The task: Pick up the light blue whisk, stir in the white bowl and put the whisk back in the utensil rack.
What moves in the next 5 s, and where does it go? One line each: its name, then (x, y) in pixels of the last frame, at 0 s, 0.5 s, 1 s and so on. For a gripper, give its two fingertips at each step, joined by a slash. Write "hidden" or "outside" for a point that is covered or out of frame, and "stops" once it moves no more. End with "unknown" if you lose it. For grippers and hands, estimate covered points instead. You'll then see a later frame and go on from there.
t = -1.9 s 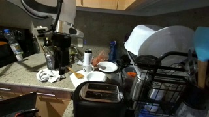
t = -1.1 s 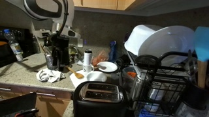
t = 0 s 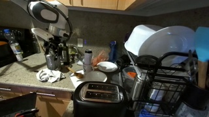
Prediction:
gripper: (55, 60)/(47, 55) (53, 58)/(46, 52) (54, 58)/(48, 52) (54, 58)/(48, 53) (54, 60)/(49, 56) (56, 58)/(53, 54) (54, 56)/(51, 52) (55, 55)/(52, 50) (55, 54)/(52, 49) (52, 54)/(49, 49) (50, 54)/(48, 49)

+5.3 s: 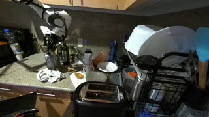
light blue whisk: (53, 58) (53, 58) (53, 58) (55, 56) (58, 53) (60, 50) (60, 46) (61, 44) (62, 44) (63, 48) (63, 52)
gripper: (49, 54)/(48, 51) (49, 53)/(49, 52) (50, 53)/(50, 52) (54, 50)/(54, 49) (57, 47)/(57, 45) (60, 43)/(59, 41) (61, 38)/(60, 37) (62, 35)/(61, 33) (62, 34)/(61, 32) (63, 37)/(61, 36) (62, 44)/(61, 43)

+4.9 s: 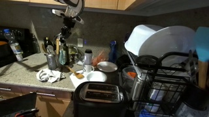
light blue whisk: (63, 51) (65, 56) (67, 59) (67, 59) (69, 60) (75, 62) (81, 64) (86, 64) (90, 63) (92, 66) (94, 69)
gripper: (62, 43)/(61, 42) (64, 49)/(63, 48) (67, 51)/(66, 50) (67, 50)/(66, 50) (67, 51)/(66, 50) (72, 55)/(72, 54) (83, 58)/(83, 58) (86, 55)/(86, 54) (91, 55)/(91, 54) (92, 58)/(92, 57) (94, 61)/(95, 60)

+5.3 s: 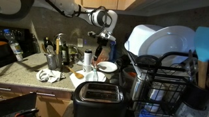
light blue whisk: (95, 71) (94, 71) (92, 70) (92, 70) (95, 71) (93, 70) (93, 69) (94, 69) (94, 67) (92, 60) (86, 51)
gripper: (95, 61)/(96, 61) (95, 60)/(95, 60) (92, 60)/(93, 59) (92, 62)/(92, 61) (95, 61)/(95, 61) (94, 60)/(95, 59) (91, 60)/(92, 60) (93, 62)/(93, 61) (94, 58)/(94, 57) (93, 48)/(93, 48) (86, 41)/(87, 40)

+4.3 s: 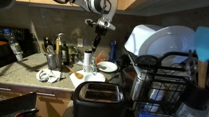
light blue whisk: (93, 63) (88, 53) (81, 45) (73, 40) (67, 39) (63, 39) (61, 38) (59, 37) (56, 37) (55, 37) (54, 38)
gripper: (94, 52)/(94, 51) (89, 43)/(89, 42) (82, 36)/(82, 35) (77, 33)/(77, 31) (70, 32)/(70, 30) (68, 31)/(68, 29) (68, 31)/(68, 29) (65, 29)/(64, 27) (61, 28)/(61, 26) (59, 29)/(59, 27) (59, 30)/(59, 29)

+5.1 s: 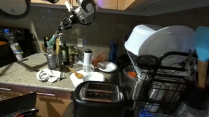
light blue whisk: (54, 38) (55, 37) (56, 36) (55, 36) (52, 36) (49, 36) (47, 37) (49, 38) (50, 40) (51, 42) (51, 43)
gripper: (59, 31)/(59, 29) (62, 31)/(61, 30) (61, 29)/(61, 27) (58, 27)/(58, 25) (55, 25)/(55, 24) (53, 25)/(53, 24) (49, 29)/(49, 28) (49, 31)/(48, 29) (53, 32)/(52, 31) (54, 33)/(53, 31) (54, 34)/(53, 33)

